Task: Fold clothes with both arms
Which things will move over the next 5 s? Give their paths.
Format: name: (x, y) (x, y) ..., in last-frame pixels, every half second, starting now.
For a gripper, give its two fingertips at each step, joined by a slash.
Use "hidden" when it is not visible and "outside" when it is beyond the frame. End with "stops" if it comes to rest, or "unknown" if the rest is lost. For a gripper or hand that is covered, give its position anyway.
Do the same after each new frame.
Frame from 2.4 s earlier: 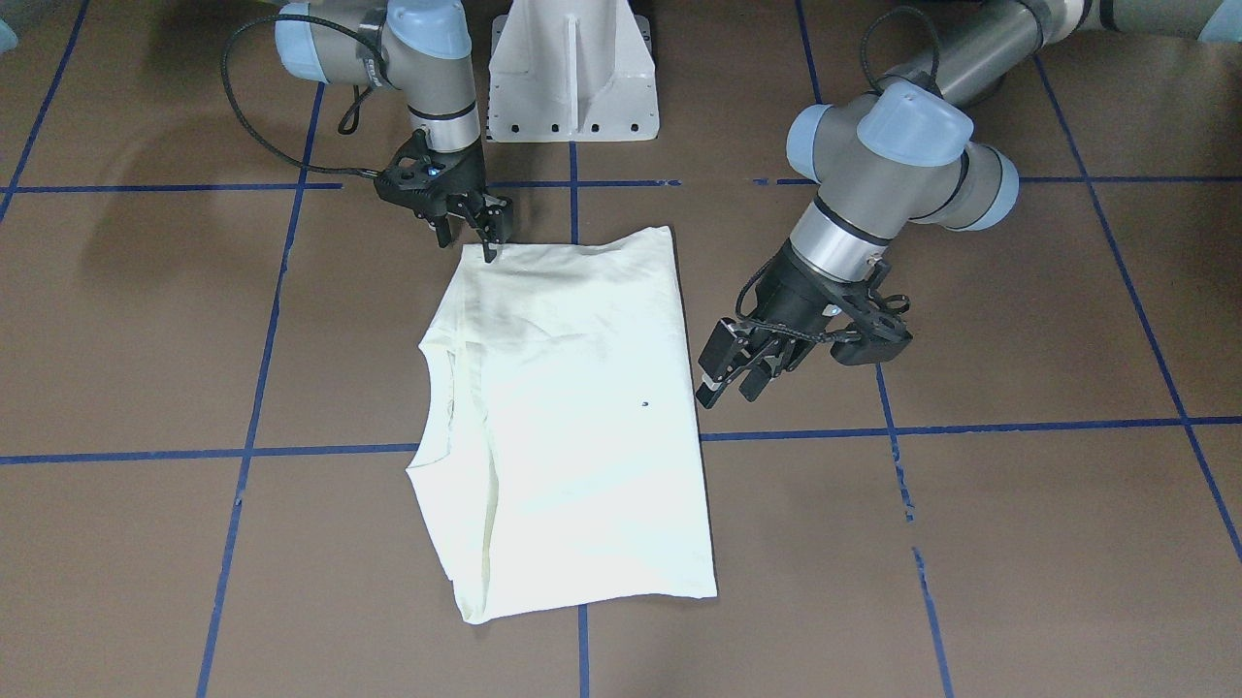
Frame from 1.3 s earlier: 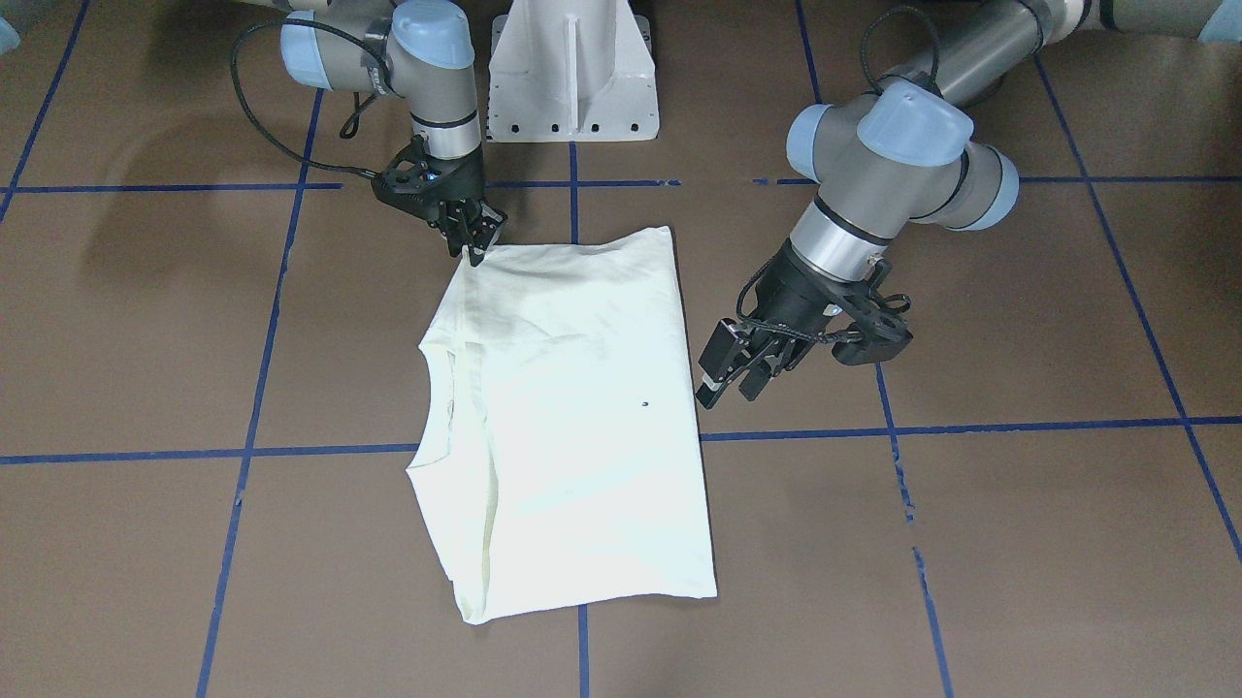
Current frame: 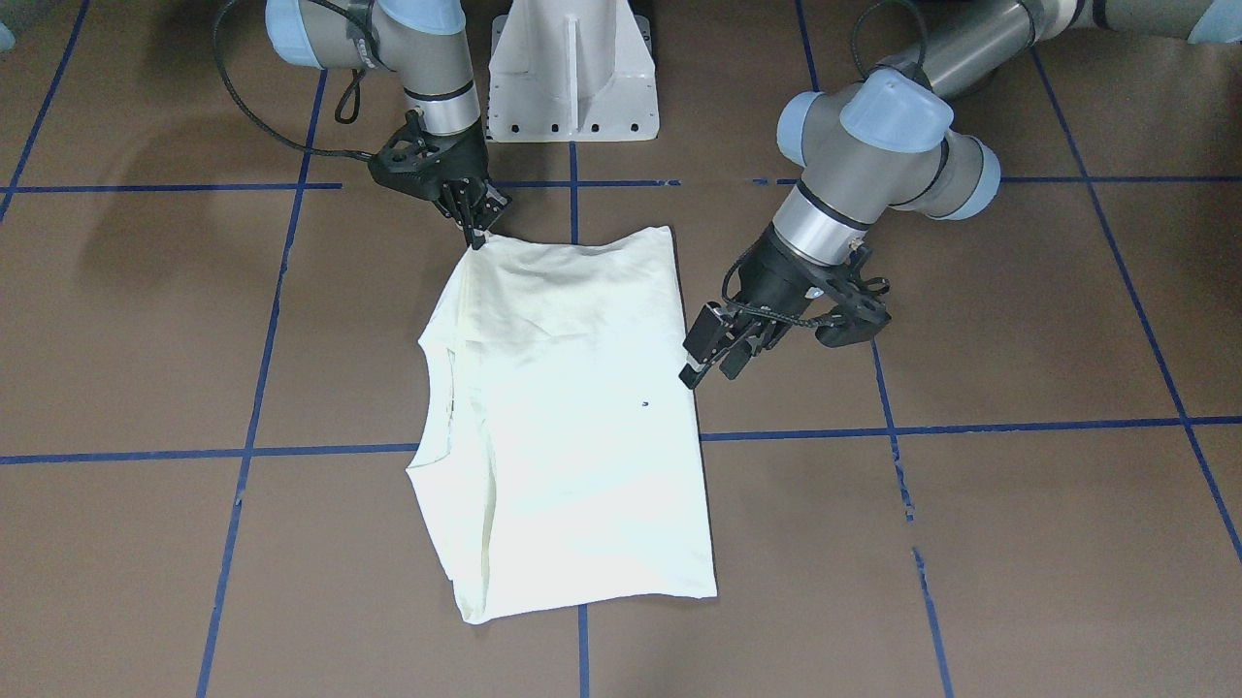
white t-shirt: (567, 421) (556, 409) (555, 406) (557, 396) (566, 343) (570, 315) (568, 317) (568, 322) (573, 340) (577, 356) (578, 361)
robot's left gripper: (724, 379)/(685, 387) (692, 276)/(659, 284) (676, 235)/(644, 245) (661, 231)/(647, 235) (657, 182)/(655, 182) (650, 99)/(649, 99) (642, 165)/(640, 166) (677, 242)/(675, 243) (681, 304)/(679, 305) (685, 330)/(683, 331) (682, 341)/(679, 341)
robot's right gripper: (479, 250)/(477, 249) (473, 229)/(471, 228) (471, 225)/(469, 225) (471, 225)/(469, 224) (480, 205)/(478, 204) (471, 125)/(469, 125) (471, 183)/(469, 183) (462, 290)/(461, 290) (471, 355)/(469, 354) (473, 389)/(471, 389) (468, 400)/(466, 399)

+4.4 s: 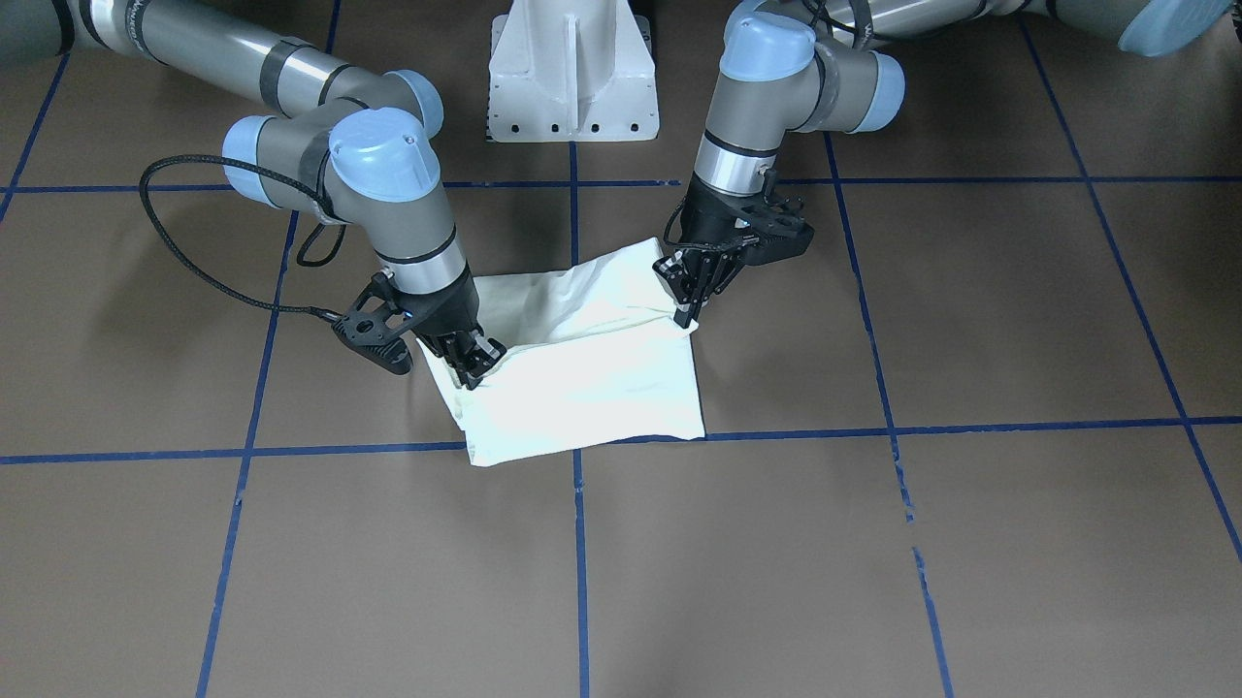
robot's left gripper: (683, 327)/(681, 328) (684, 342)/(682, 343) (709, 321)/(692, 322) (701, 330)/(701, 329) (677, 325)/(677, 325) (649, 291)/(649, 291) (645, 257)/(644, 257) (653, 271)/(653, 271) (617, 290)/(617, 290) (630, 294)/(629, 294) (650, 283)/(650, 283)
robot's right gripper: (474, 386)/(472, 385) (469, 399)/(467, 398) (467, 402)/(465, 401) (465, 402)/(463, 400) (467, 401)/(465, 400) (468, 401)/(466, 399) (468, 400)/(466, 399) (468, 401)/(466, 400) (470, 402)/(463, 398) (476, 408)/(423, 382) (470, 407)/(412, 378)

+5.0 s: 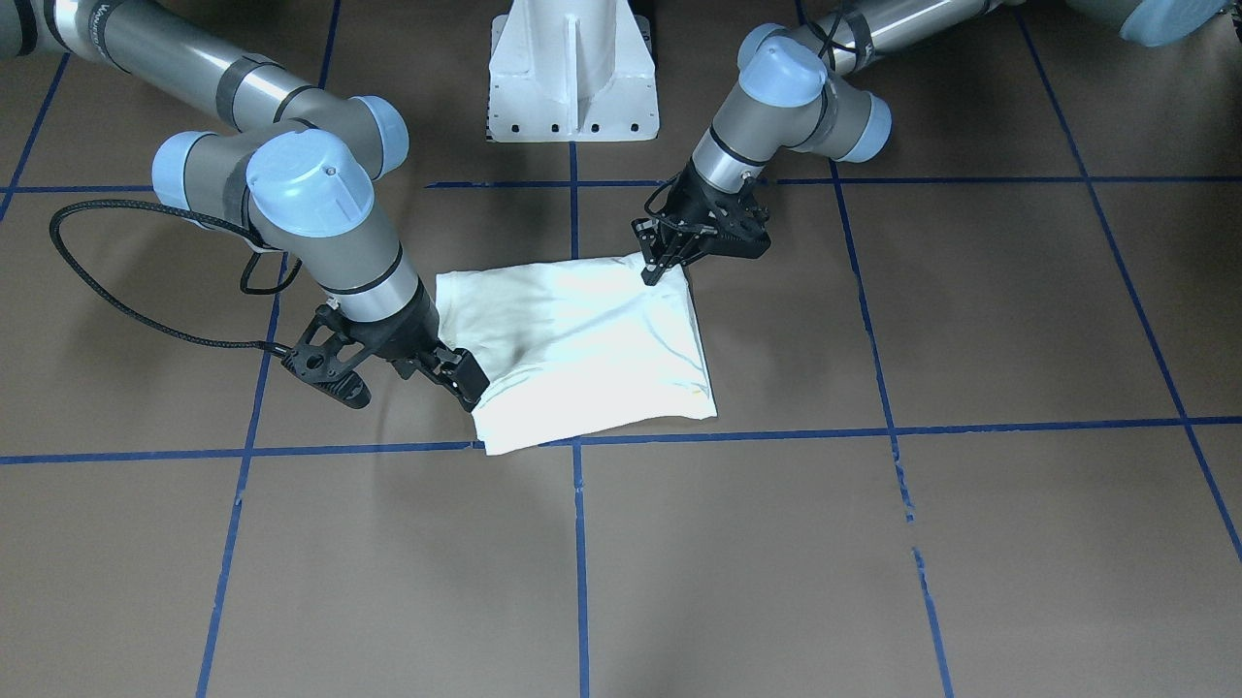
robot's left gripper: (648, 283)/(648, 283) (673, 291)/(672, 291) (692, 299)/(692, 299) (747, 296)/(747, 296) (912, 299)/(912, 299) (1197, 309)/(1196, 309) outside outside outside outside outside
robot's right gripper: (471, 407)/(413, 377) (461, 406)/(404, 376) (461, 405)/(403, 375) (446, 396)/(389, 367) (300, 358)/(235, 339) (53, 310)/outside outside outside outside stops

